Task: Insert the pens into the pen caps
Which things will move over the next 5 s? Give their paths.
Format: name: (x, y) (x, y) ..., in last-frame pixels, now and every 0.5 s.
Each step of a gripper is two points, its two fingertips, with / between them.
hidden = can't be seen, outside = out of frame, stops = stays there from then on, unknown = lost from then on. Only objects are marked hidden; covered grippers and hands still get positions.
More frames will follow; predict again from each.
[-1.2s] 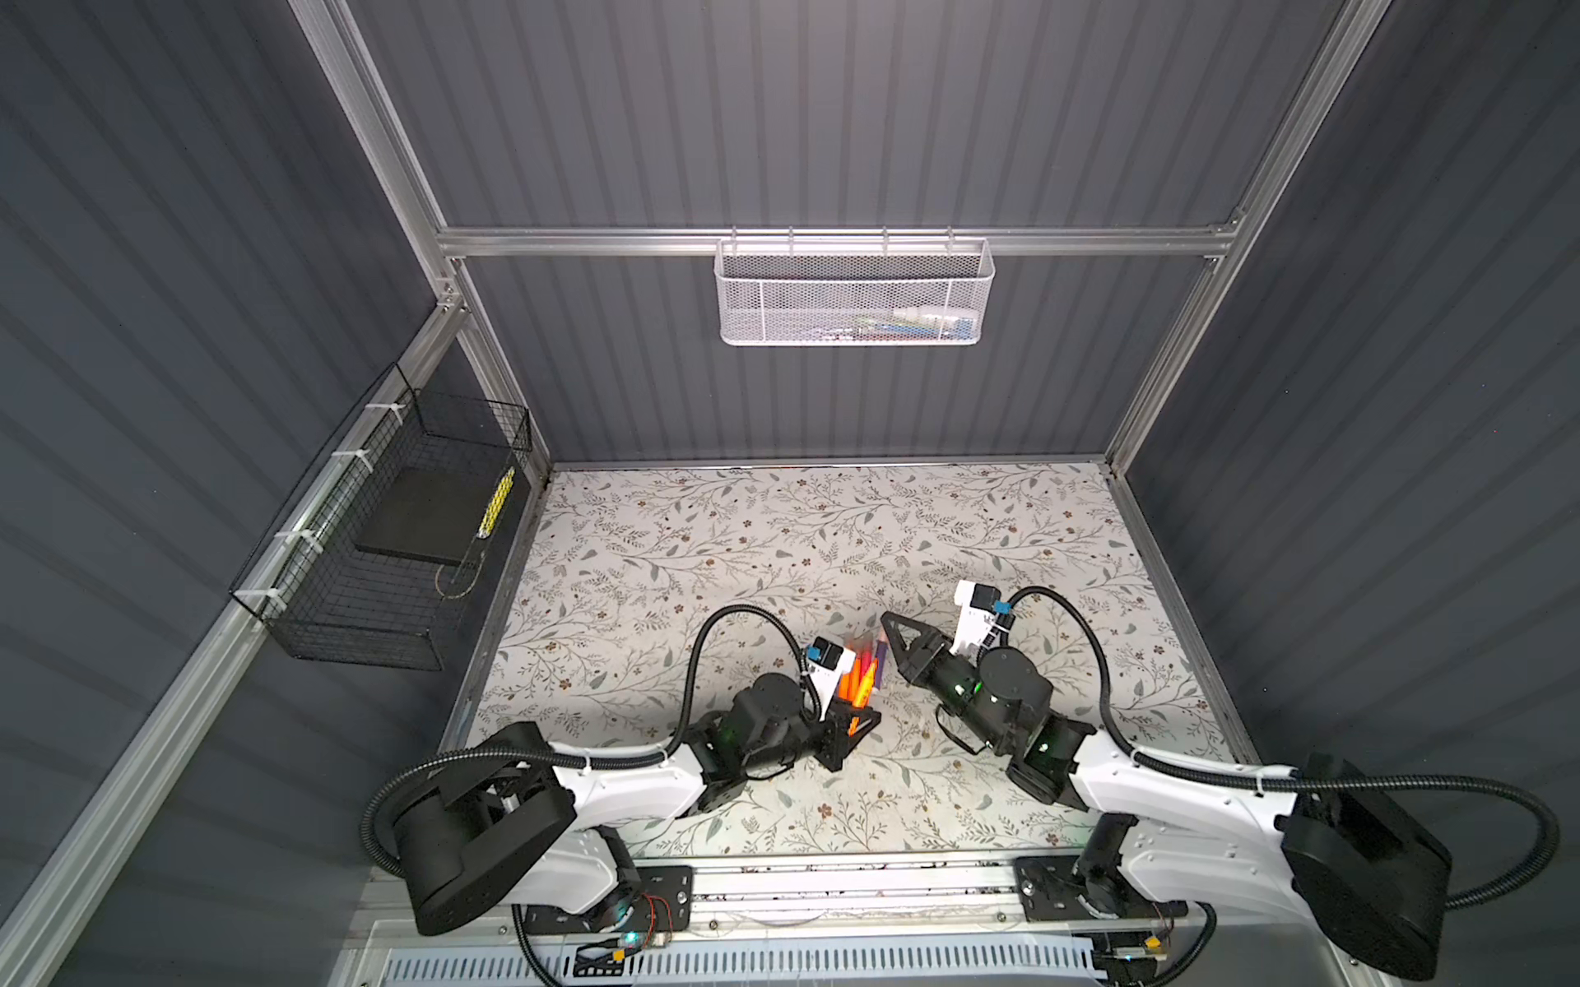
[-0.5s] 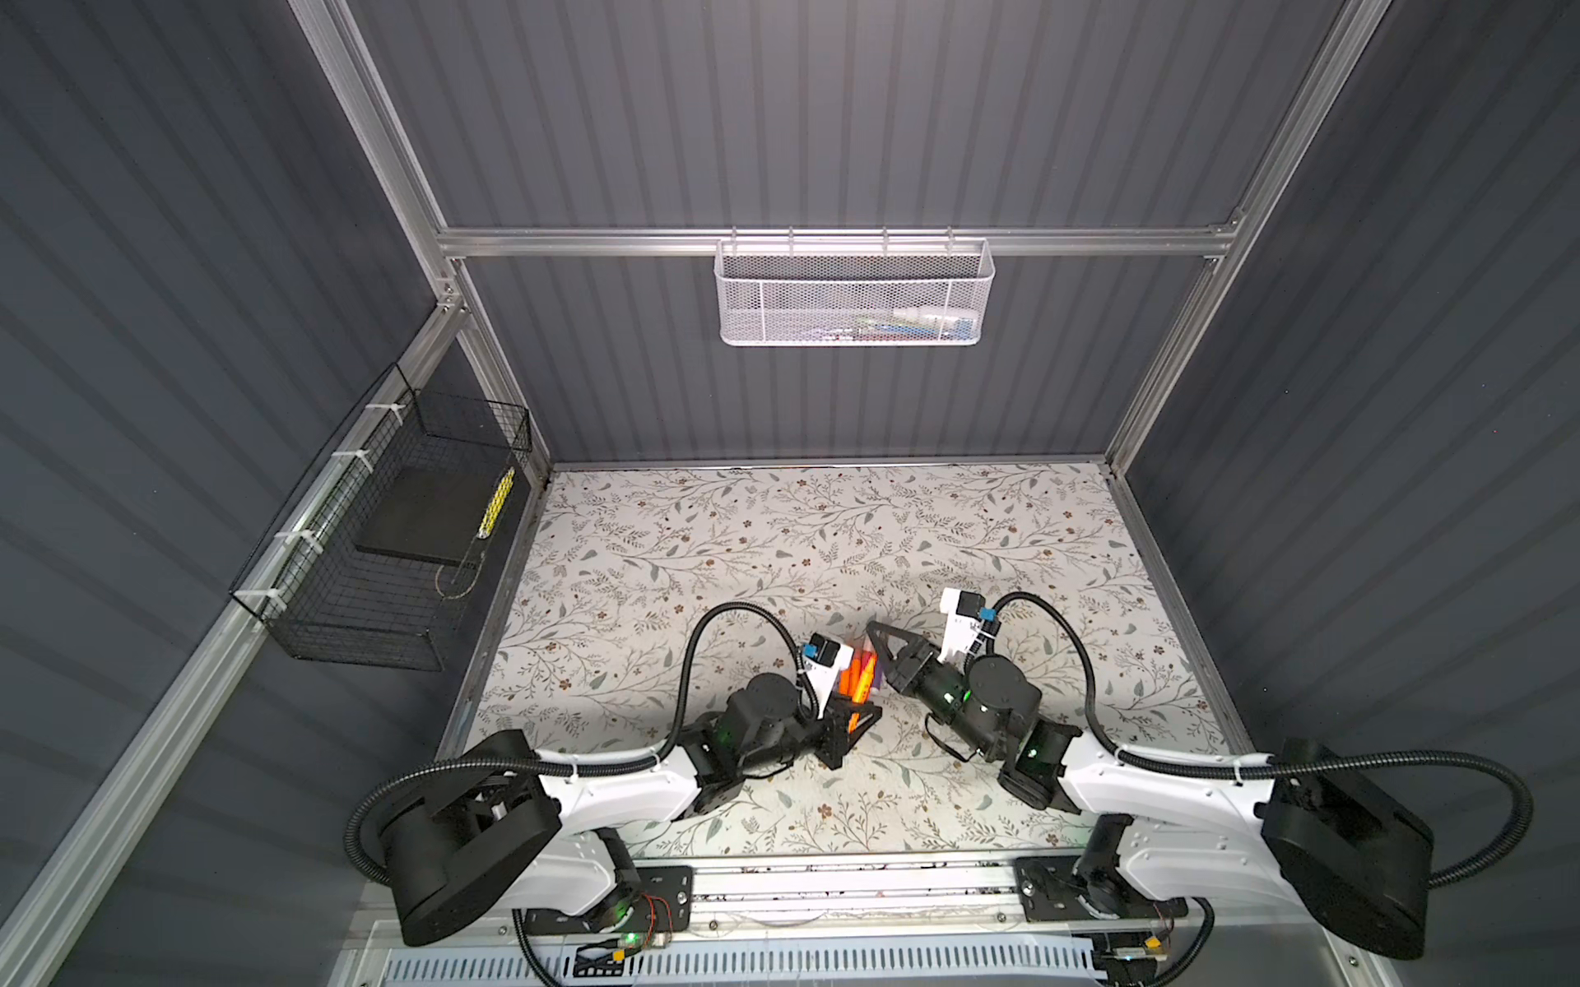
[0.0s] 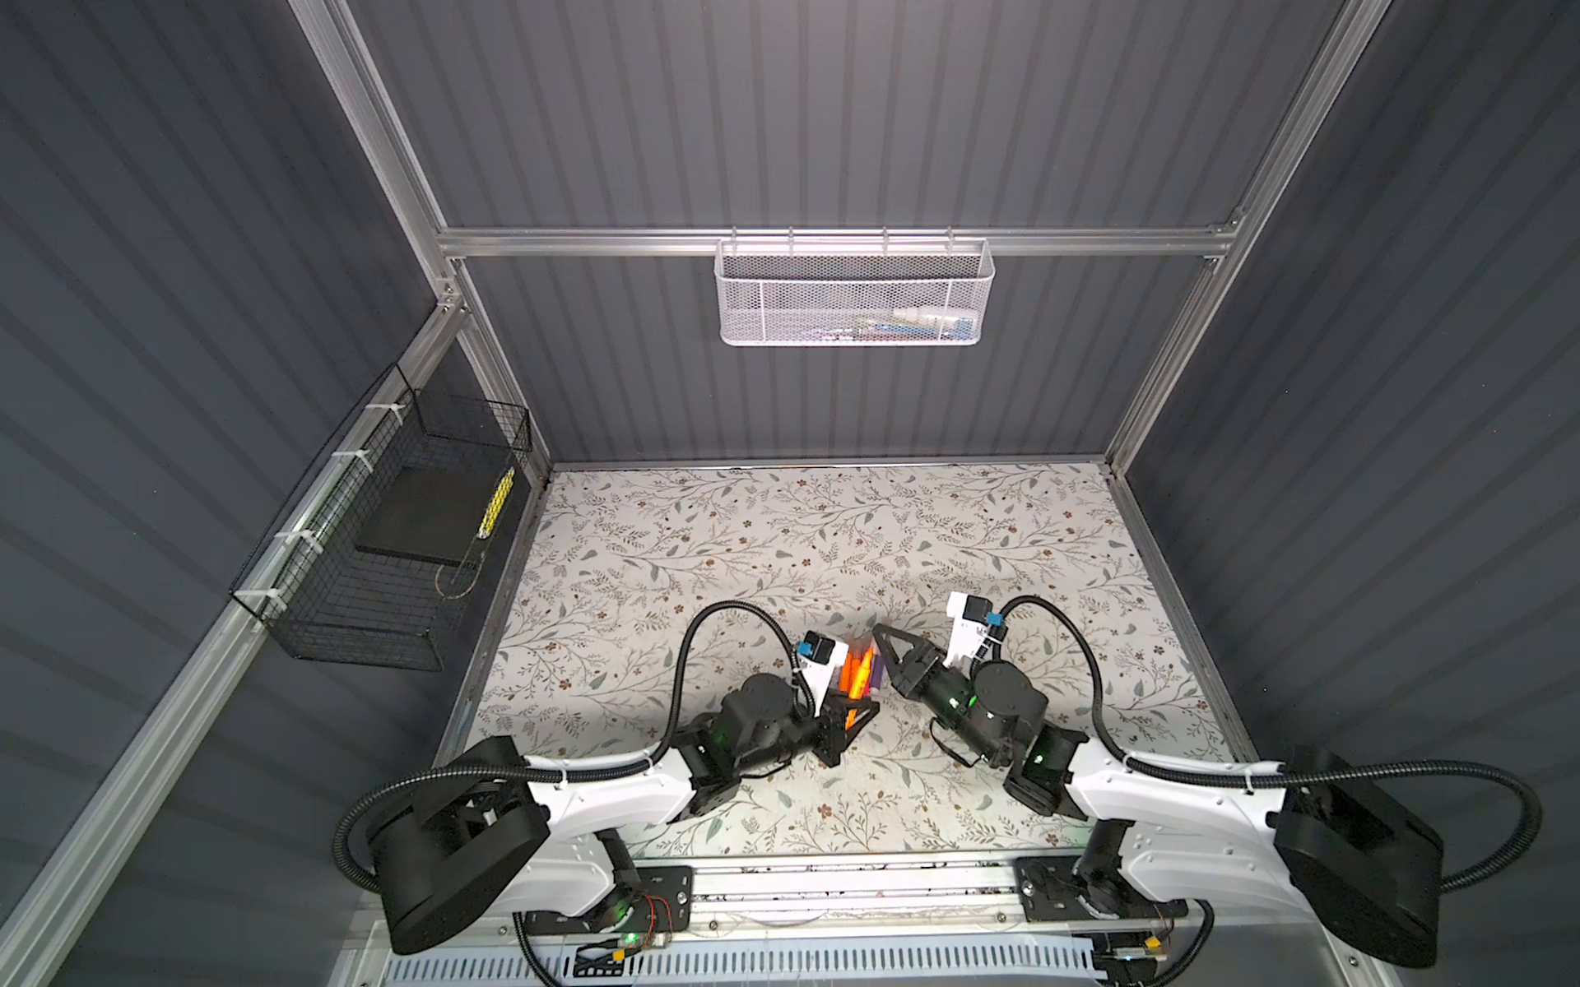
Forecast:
orange pen: (854, 716) (854, 716) (854, 716) (852, 716) (847, 723) (847, 721) (842, 718) (844, 696) (846, 686) stops
robot's right gripper: (876, 628)/(879, 629) (879, 626)/(882, 626) (877, 618)/(881, 619) (871, 625)/(874, 625) (863, 645)/(867, 645) (876, 655)/(878, 654) (869, 653)/(872, 652) (895, 642)/(912, 636) (855, 643)/(872, 640) (841, 639)/(852, 638) (843, 635)/(848, 635)

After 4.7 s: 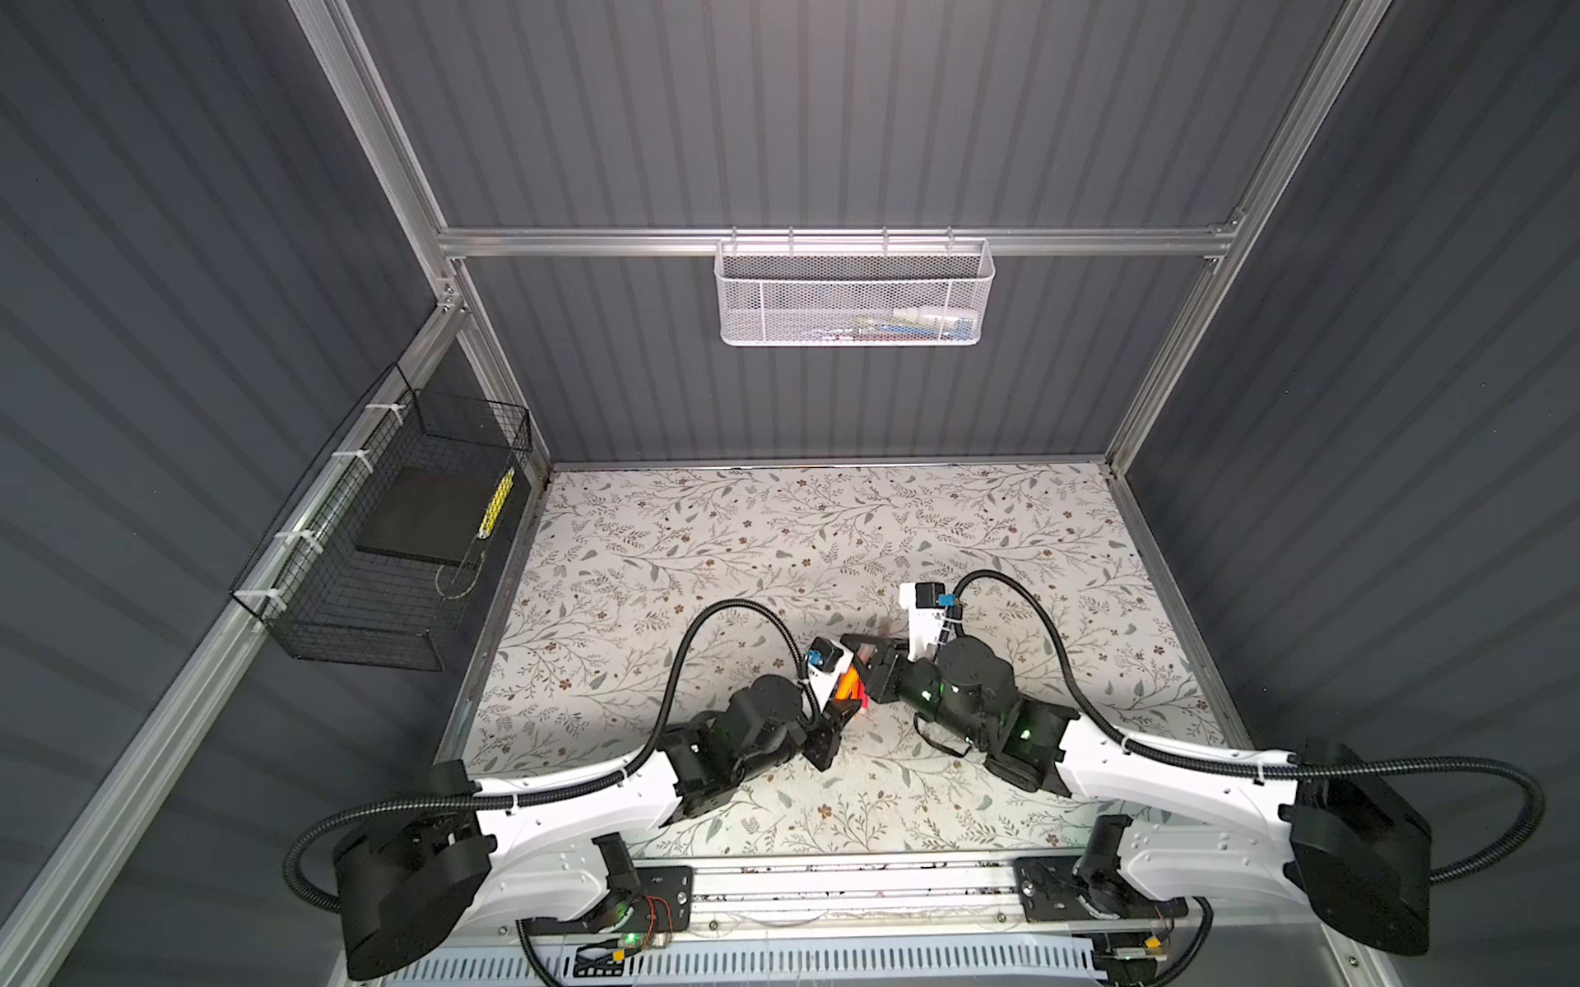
orange pen: (847, 686) (847, 679) (838, 692) (829, 681) (780, 651) hidden hidden (800, 686) stops
translucent pen cap: (849, 644) (847, 642) (848, 655) (838, 652) (783, 627) hidden hidden hidden (802, 649) stops
robot's left gripper: (853, 699)/(860, 705) (852, 694)/(857, 700) (836, 696)/(843, 702) (826, 670)/(833, 675) (776, 682)/(784, 683) (785, 685)/(793, 684) (794, 687)/(803, 686) (796, 685)/(813, 683) (694, 603)/(757, 587) (574, 653)/(637, 629) (588, 629)/(646, 615)
robot's right gripper: (843, 639)/(848, 638) (841, 637)/(846, 636) (837, 648)/(842, 649) (845, 665)/(859, 663) (948, 643)/(981, 653) (962, 655)/(999, 668) (961, 656)/(999, 669) (959, 653)/(1007, 671) (953, 599)/(1008, 608) (1037, 593)/(1102, 603) (1051, 578)/(1113, 590)

